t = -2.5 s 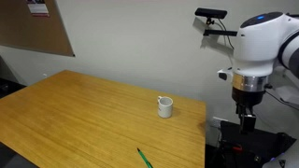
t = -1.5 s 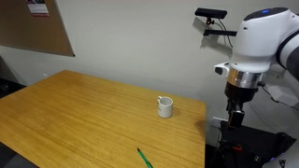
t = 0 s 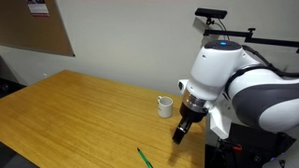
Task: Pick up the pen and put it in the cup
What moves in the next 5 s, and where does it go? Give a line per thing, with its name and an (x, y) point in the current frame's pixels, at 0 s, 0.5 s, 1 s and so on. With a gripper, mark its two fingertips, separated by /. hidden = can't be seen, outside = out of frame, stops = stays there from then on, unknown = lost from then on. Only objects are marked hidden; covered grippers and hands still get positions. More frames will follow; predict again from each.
gripper: (185, 126)/(176, 141) (175, 137)/(161, 151) (168, 143)/(153, 157) (162, 149)/(147, 163) (158, 148)/(143, 162) (157, 149)/(142, 162) (157, 147)/(142, 159) (155, 149)/(139, 160) (154, 150)/(138, 159) (153, 152)/(137, 160) (148, 157)/(140, 162)

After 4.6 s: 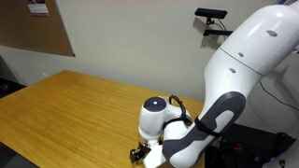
green pen: (146, 160) hidden hidden hidden hidden (151, 149) (154, 142) (157, 135) (158, 130) hidden hidden
gripper: (152, 153)/(137, 161) (147, 157)/(141, 161) (145, 157)/(143, 159) (143, 157)/(141, 158) (144, 156)/(141, 158) (151, 147)/(149, 149) (157, 143)/(156, 145) (158, 133)/(156, 135) (160, 124)/(158, 125) (165, 116)/(163, 116) (172, 109)/(170, 109)

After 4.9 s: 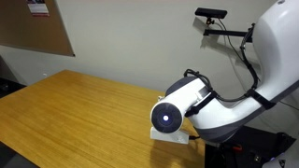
gripper: (170, 111)/(168, 110) (177, 105)/(174, 105) (179, 102)/(177, 101) (179, 102)/(177, 101) (181, 99)/(179, 98) (179, 90)/(177, 90) (176, 86)/(174, 86) (176, 87)/(174, 87) (176, 88)/(174, 88) (172, 88)/(171, 87) (171, 90)/(167, 89)

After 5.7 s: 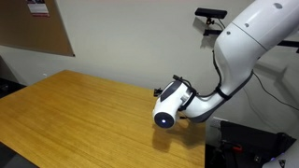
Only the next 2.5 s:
gripper: (175, 92)/(161, 90) (177, 87)/(162, 85) (173, 89)/(158, 87) (167, 94)/(152, 95) (168, 98)/(155, 103) (173, 101)/(162, 111)

